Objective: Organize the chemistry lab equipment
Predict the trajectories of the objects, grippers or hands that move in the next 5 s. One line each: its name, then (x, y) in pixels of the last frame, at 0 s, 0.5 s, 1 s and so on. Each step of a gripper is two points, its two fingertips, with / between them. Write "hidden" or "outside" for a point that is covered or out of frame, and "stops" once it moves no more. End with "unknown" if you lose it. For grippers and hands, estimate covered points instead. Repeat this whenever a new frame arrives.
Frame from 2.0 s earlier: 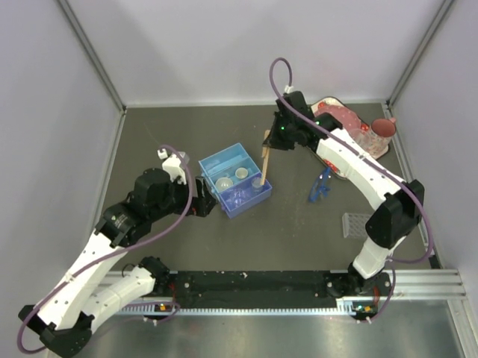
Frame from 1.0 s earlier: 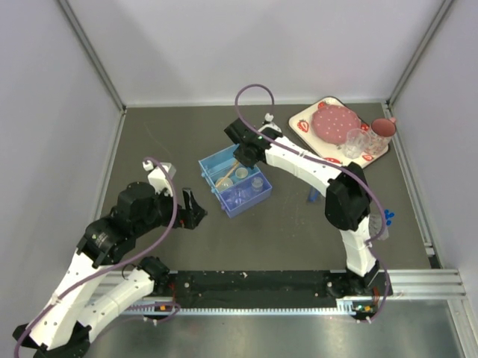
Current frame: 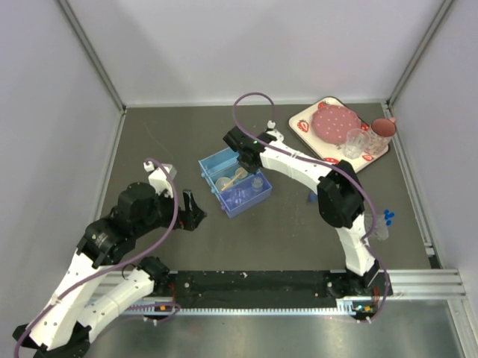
wooden test tube clamp: (234, 179) (235, 178) (235, 177) hidden (240, 171) stops
blue safety glasses: (320, 185) (320, 185) hidden hidden (320, 185) (320, 185) (320, 185) (319, 185) (318, 184) (316, 184) (298, 173)
robot's left gripper: (181, 208)/(205, 213) (181, 209)/(205, 213) (181, 209)/(205, 213) (181, 209)/(205, 213) (181, 209)/(206, 213) (192, 200)/(217, 201) (199, 197)/(223, 198) stops
robot's right gripper: (248, 165)/(248, 165) (247, 165)/(248, 165) (244, 166)/(244, 166) (232, 172)/(239, 176) (240, 146)/(251, 150) (317, 160)/(328, 163) (329, 183)/(338, 186) (323, 183)/(331, 186) (321, 180)/(328, 183) (323, 183)/(324, 184) (322, 180)/(322, 180)

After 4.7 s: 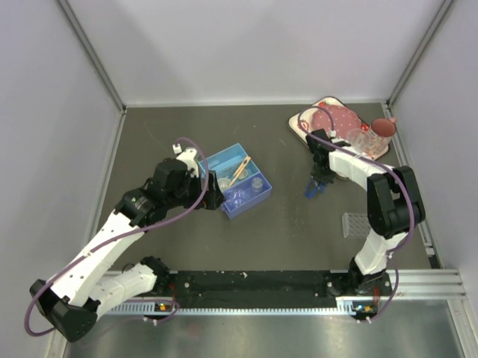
blue safety glasses: (316, 184) (288, 167) (261, 150) (235, 143) (218, 151) (216, 156) (217, 158) (220, 162) (223, 163) stops
robot's left gripper: (200, 196)/(224, 198) (199, 196)/(224, 198) (193, 192)/(218, 193) (171, 189)/(198, 185) (156, 198)/(183, 192) (153, 202)/(181, 196) (155, 203)/(183, 198) (156, 202)/(184, 197) stops
robot's right gripper: (322, 182)/(323, 182) (316, 166)/(316, 166) (281, 131)/(281, 131) (241, 149)/(242, 149) (226, 153)/(226, 153) (225, 157)/(225, 157) (225, 159)/(226, 159) (229, 163)/(229, 163) (226, 161)/(227, 163) (225, 159)/(228, 162) (235, 137)/(239, 141)

